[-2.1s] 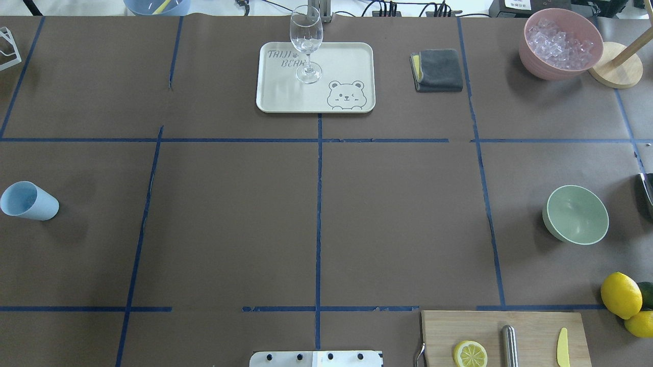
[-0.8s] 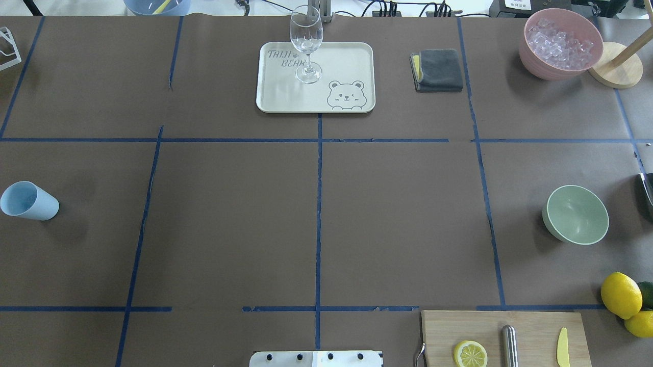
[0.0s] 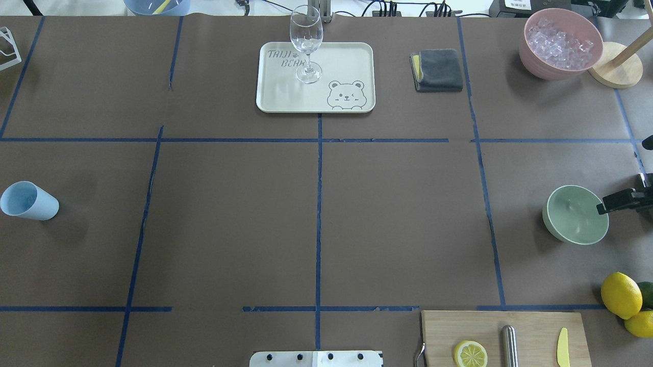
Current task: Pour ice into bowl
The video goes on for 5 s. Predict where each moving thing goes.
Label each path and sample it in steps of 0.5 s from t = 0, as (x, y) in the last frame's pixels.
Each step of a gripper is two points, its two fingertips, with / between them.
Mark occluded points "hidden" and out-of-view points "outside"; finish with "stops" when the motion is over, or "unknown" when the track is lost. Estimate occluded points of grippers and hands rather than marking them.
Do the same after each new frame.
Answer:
green bowl: (575, 214) (575, 214) (575, 215) (516, 188) (404, 165) (294, 181) (267, 200) stops
robot's right gripper: (599, 209)/(634, 207) (587, 217)/(618, 213) (589, 215)/(598, 214) (546, 185)/(547, 186) (403, 179)/(405, 179) (300, 201)/(301, 201) (292, 215)/(294, 216) (288, 194)/(304, 204) (355, 134)/(390, 163) (387, 126)/(421, 156) (385, 128)/(419, 157)

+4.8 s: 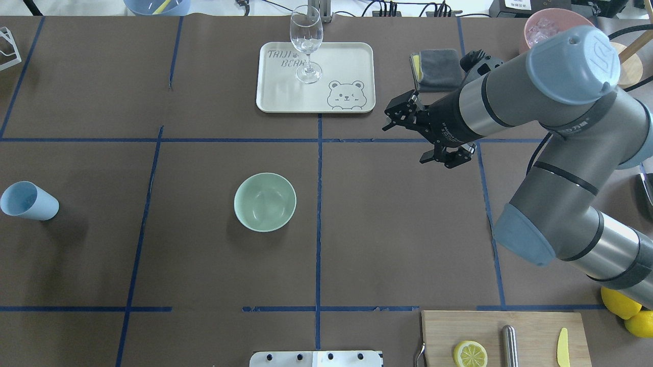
robot's left gripper: outside outside outside/(1, 211) outside/(16, 230) outside/(35, 233) (12, 226)/(49, 232) (9, 217)/(47, 221) (21, 205)/(60, 206) (26, 192)/(66, 192) (25, 187)/(65, 186) (22, 184)/(60, 183)

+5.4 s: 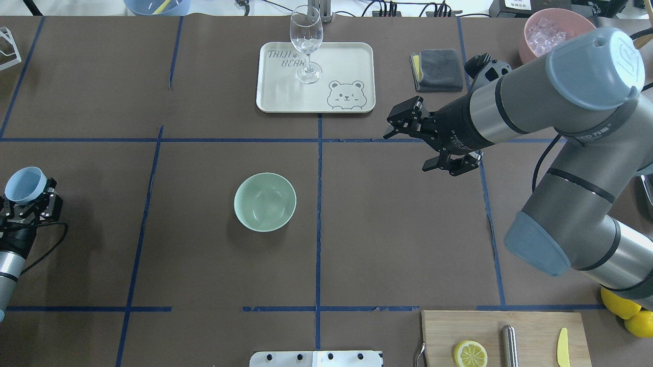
light blue cup: (30, 189) (56, 176) (109, 185) (160, 196) (200, 196) (213, 194) (218, 186) (218, 181) (215, 176) (205, 179) (156, 189)
clear ice cubes: (33, 192) (57, 180) (109, 188) (160, 199) (201, 200) (222, 198) (239, 199) (252, 202) (264, 206) stops
robot's left gripper: (24, 180)/(54, 179) (51, 162)/(83, 167) (96, 160)/(128, 175) (171, 179)/(198, 197) (212, 173)/(229, 194) (223, 171)/(230, 192) (232, 165)/(229, 184) (230, 160)/(220, 176) (229, 156)/(219, 172) (221, 157)/(227, 177) (165, 174)/(187, 192)
robot's right gripper: (386, 136)/(422, 165) (387, 136)/(423, 165) (392, 139)/(427, 167) (397, 141)/(432, 169) (403, 143)/(438, 170) (404, 144)/(439, 170) (404, 144)/(439, 171) (406, 145)/(441, 172) (408, 147)/(442, 174) (407, 146)/(442, 172) (404, 144)/(438, 170)

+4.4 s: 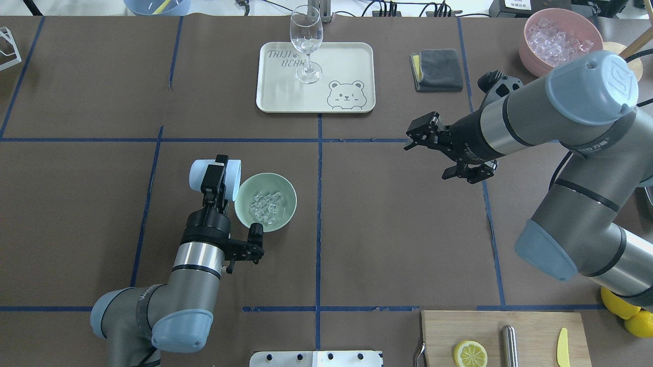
light blue cup: (215, 177) (166, 187) (117, 195) (74, 191) (42, 188) (27, 190) (29, 190) (35, 192) (41, 194) (44, 197) (46, 201)
robot's left gripper: (224, 155)/(226, 174) (181, 172)/(200, 190) (106, 184)/(137, 195) (62, 182)/(96, 186) (30, 178)/(65, 179) (20, 182)/(51, 179) (24, 182)/(54, 179) (27, 183)/(56, 181) (36, 187)/(65, 184) (38, 190)/(67, 187) (36, 198)/(75, 196)
robot's right gripper: (407, 147)/(442, 173) (405, 143)/(439, 170) (399, 145)/(434, 170) (394, 148)/(429, 173) (393, 148)/(428, 173) (392, 149)/(428, 174) (390, 152)/(425, 177) stops

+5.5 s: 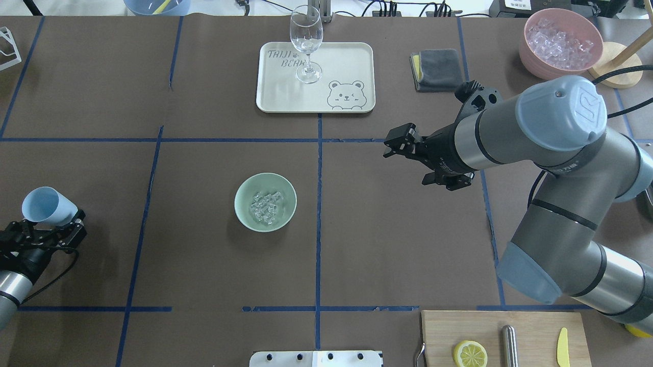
green bowl: (265, 202) (265, 202) (265, 202) (265, 202) (265, 202) (265, 202) (265, 202) (265, 201) (327, 195) (435, 186) (533, 196)
clear ice cubes: (266, 207) (266, 207) (266, 207) (266, 207) (266, 207) (266, 207) (266, 208) (263, 205) (321, 200) (424, 192) (519, 201)
robot's left gripper: (44, 209)/(83, 211) (31, 224)/(69, 236) (7, 241)/(41, 263) outside/(17, 257) outside outside outside outside outside outside outside
robot's right gripper: (387, 154)/(422, 179) (384, 156)/(419, 181) (364, 167)/(401, 190) (326, 187)/(363, 209) (283, 190)/(318, 210) (271, 193)/(306, 209) (280, 205)/(308, 214) (289, 209)/(294, 211) (335, 201)/(337, 201) (452, 191)/(454, 192) (561, 199)/(563, 199)

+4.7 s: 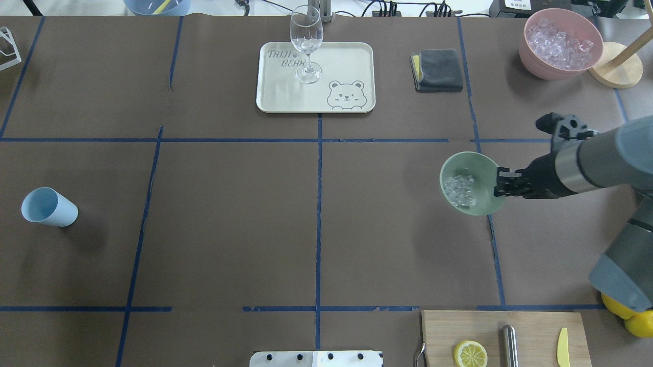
green bowl: (472, 183) (551, 200) (557, 207) stops
clear ice cubes: (460, 190) (536, 205) (543, 211) stops
robot's right gripper: (497, 192)/(499, 192) (573, 203)/(574, 203) (576, 211)/(577, 212) (568, 205)/(588, 209) (608, 185)/(638, 192) outside outside outside outside outside outside

